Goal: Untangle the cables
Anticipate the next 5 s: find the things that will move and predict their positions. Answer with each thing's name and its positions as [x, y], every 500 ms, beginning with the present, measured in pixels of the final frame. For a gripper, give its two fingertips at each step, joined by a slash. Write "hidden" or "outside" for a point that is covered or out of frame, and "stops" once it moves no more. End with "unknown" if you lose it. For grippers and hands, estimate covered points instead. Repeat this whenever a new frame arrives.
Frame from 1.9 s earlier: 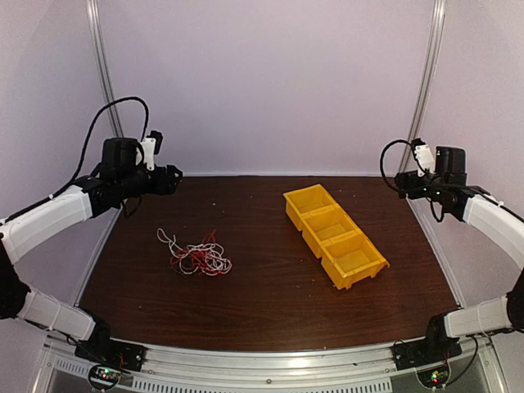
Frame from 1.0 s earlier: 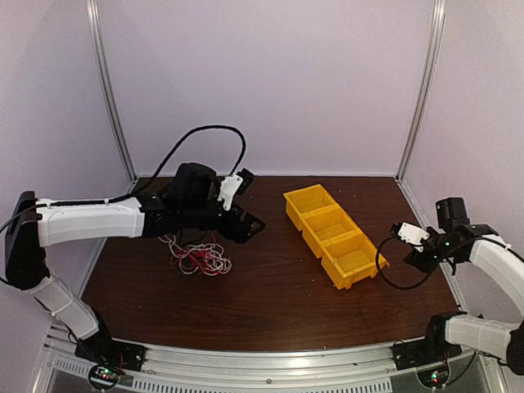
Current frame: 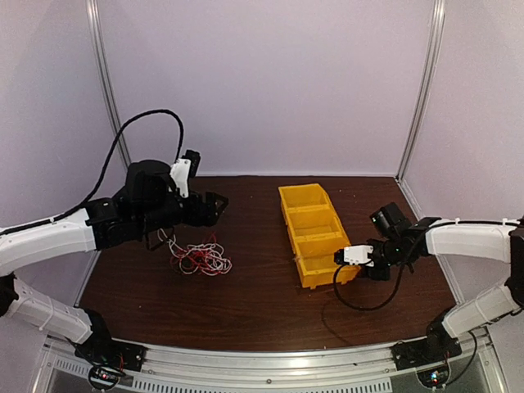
yellow three-compartment bin: [316, 234] [249, 202] [242, 201] [241, 201] [241, 201] [247, 197] [245, 200] [216, 200] [210, 198] [210, 198] [214, 199]
robot's left gripper: [200, 197]/[227, 201] [183, 206]/[210, 207] [182, 200]/[206, 197] [217, 198]/[235, 193] [234, 211]/[251, 200] [243, 203]/[254, 193] [238, 209]/[250, 203] [198, 213]/[216, 209] [217, 207]/[235, 197] [220, 214]/[234, 210] [226, 218]/[235, 219]
robot's right gripper: [357, 276]/[357, 264] [258, 240]/[260, 232] [265, 230]/[269, 216] [319, 219]/[326, 208] [320, 221]/[326, 211] [318, 223]/[324, 212] [317, 227]/[323, 216] [317, 231]/[322, 221] stops

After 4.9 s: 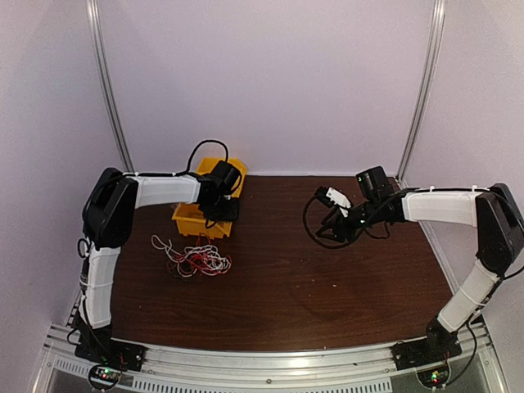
yellow three-compartment bin: [210, 198] [244, 202] [291, 219] stops
red cable: [197, 258] [197, 258] [197, 258] [197, 258] [197, 258] [197, 258] [197, 258] [197, 258] [197, 258] [203, 258] [218, 262]
red cable: [196, 261] [196, 261] [196, 261] [196, 261] [196, 261] [196, 261] [196, 261] [196, 261] [196, 261] [203, 263] [221, 275]
white cable: [178, 255] [178, 255] [178, 255] [178, 255] [178, 255] [178, 255] [178, 255] [178, 256] [179, 256] [188, 259] [213, 271]
white cable: [212, 261] [212, 261] [212, 261] [212, 261] [212, 261] [212, 261] [211, 261] [210, 261] [211, 261] [217, 264] [234, 278]
dark green cable: [186, 267] [186, 267] [186, 267] [186, 267] [186, 267] [186, 267] [186, 267] [186, 267] [186, 267] [191, 268] [205, 276]
robot's left gripper: [224, 217]/[234, 217] [236, 222]/[242, 223] [268, 248]/[271, 255] [265, 225]/[270, 241] [221, 222]/[238, 235] [169, 238]/[189, 242] [179, 248]/[193, 249] [182, 246]/[196, 247] [171, 217]/[186, 217] [173, 226]/[187, 230] [216, 233]/[227, 246]
robot's right gripper: [317, 234]/[322, 224] [318, 234]/[323, 224] [332, 223]/[338, 214] [333, 221]/[339, 212] [333, 220]/[338, 211] [285, 249]/[286, 235] [224, 270]/[225, 256] [216, 269]/[218, 259] [213, 264]/[214, 259] [213, 246]/[213, 246] [219, 233]/[219, 233]

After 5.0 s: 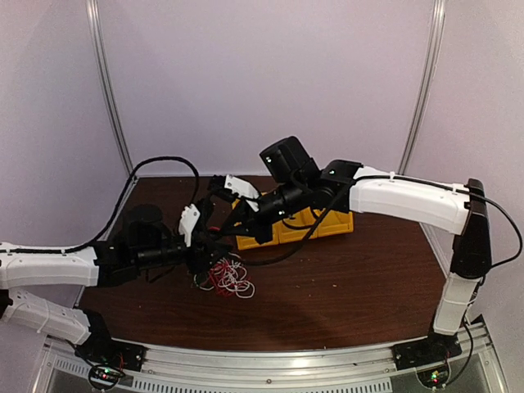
red cable: [219, 263] [236, 233] [283, 187] [314, 174] [320, 172] [328, 156] [347, 126] [336, 184] [339, 262] [353, 273] [353, 272]
red cable: [222, 276] [234, 271] [265, 257] [297, 256] [306, 262] [305, 263] [288, 262] [279, 263] stops
white cable: [215, 272] [232, 267] [245, 248] [256, 260] [260, 281] [259, 285] [254, 293] [248, 297] stops
white cable: [235, 279] [245, 277] [273, 268] [299, 268] [305, 273] [305, 274] [293, 277] [284, 280] stops
dark green cable: [206, 277] [225, 273] [262, 252] [291, 250] [296, 260] [296, 263] [277, 273] [261, 276] stops
robot's left gripper: [222, 236]/[232, 248] [237, 253]/[238, 254] [222, 250]/[226, 253] [213, 235]/[226, 247] [275, 221]/[290, 239] [303, 245]/[307, 252] [283, 268]/[285, 272] [251, 252]/[256, 257] [258, 253]/[262, 257] [267, 247]/[272, 251] [271, 243]/[275, 247]
robot's right gripper: [221, 232]/[221, 232] [242, 189]/[242, 189] [332, 74]/[332, 73] [340, 94]/[340, 94] [345, 96]/[345, 95] [369, 50]/[369, 50] [412, 11]/[411, 11] [398, 94]/[398, 94] [401, 243]/[405, 233] [360, 252]/[362, 229] [316, 265]/[314, 244]

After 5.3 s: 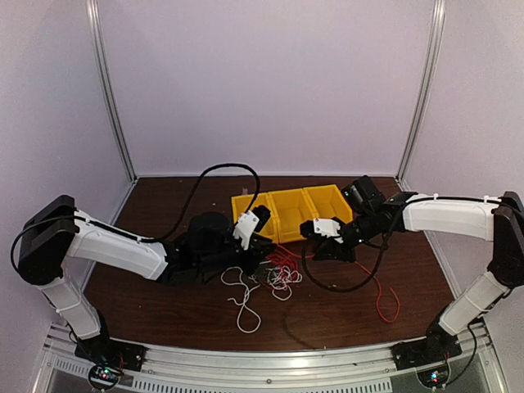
red cable: [353, 271] [355, 269] [312, 227] [308, 157] [319, 134] [326, 148] [323, 161] [323, 183] [316, 197] [312, 205] [314, 206]
white cable: [245, 295] [245, 295] [251, 295] [246, 300] [242, 304] stops
dark green cable: [259, 273] [259, 273] [265, 273] [259, 279] [254, 284] stops
robot's left gripper: [271, 243]/[275, 247] [270, 240]/[279, 250] [275, 257]/[281, 263] [266, 270]/[271, 275] [252, 277]/[257, 282] [249, 270]/[262, 286] [244, 271]/[258, 285] [241, 271]/[255, 285] stops
robot's right gripper: [313, 259]/[313, 252] [312, 251]/[312, 251] [317, 182]/[317, 182] [344, 94]/[344, 93] [339, 67]/[339, 67] [348, 104]/[348, 103] [342, 124]/[342, 123] [344, 151]/[344, 151] [335, 178]/[335, 178] [325, 199]/[325, 199] [320, 199]/[321, 199]

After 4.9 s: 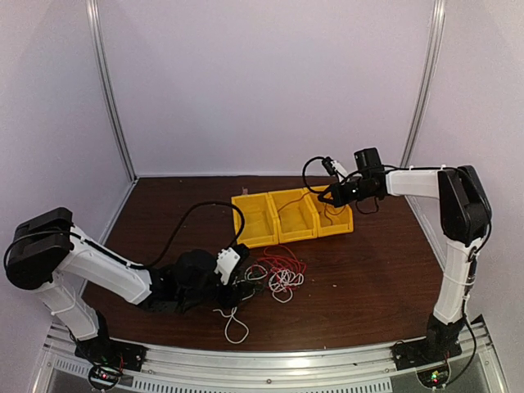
red cable: [314, 206] [314, 206] [318, 205] [318, 207] [318, 208] [318, 208] [321, 205] [331, 199] [335, 199] stops
robot's left gripper: [240, 273]/[254, 286] [241, 271]/[255, 285] [242, 270]/[256, 283] [235, 266]/[251, 278] [229, 267]/[245, 278] [227, 269]/[243, 280] [228, 271]/[243, 282] [231, 269]/[246, 280] [232, 269]/[248, 280] [234, 268]/[249, 280] [237, 267]/[252, 278]
robot's right gripper: [320, 199]/[320, 198] [327, 201]/[328, 201] [335, 175]/[342, 173] [291, 216]/[296, 208] [283, 236]/[287, 229] [280, 228]/[282, 225] [288, 206]/[288, 206] [331, 155]/[331, 155] [325, 204]/[325, 204] [327, 203]/[334, 199] [360, 186]/[367, 183]

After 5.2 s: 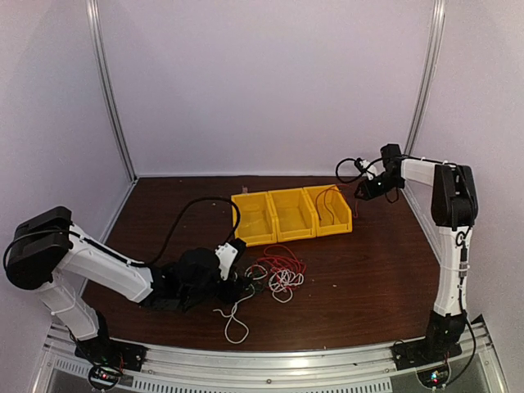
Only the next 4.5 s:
robot's right gripper: [356, 196]/[363, 193] [355, 197]/[355, 197] [346, 171]/[347, 171] [326, 202]/[326, 202] [328, 207]/[332, 205] [336, 189]/[345, 183] [299, 251]/[302, 241] [290, 254]/[292, 248] [290, 257]/[293, 251] [289, 245]/[289, 244]

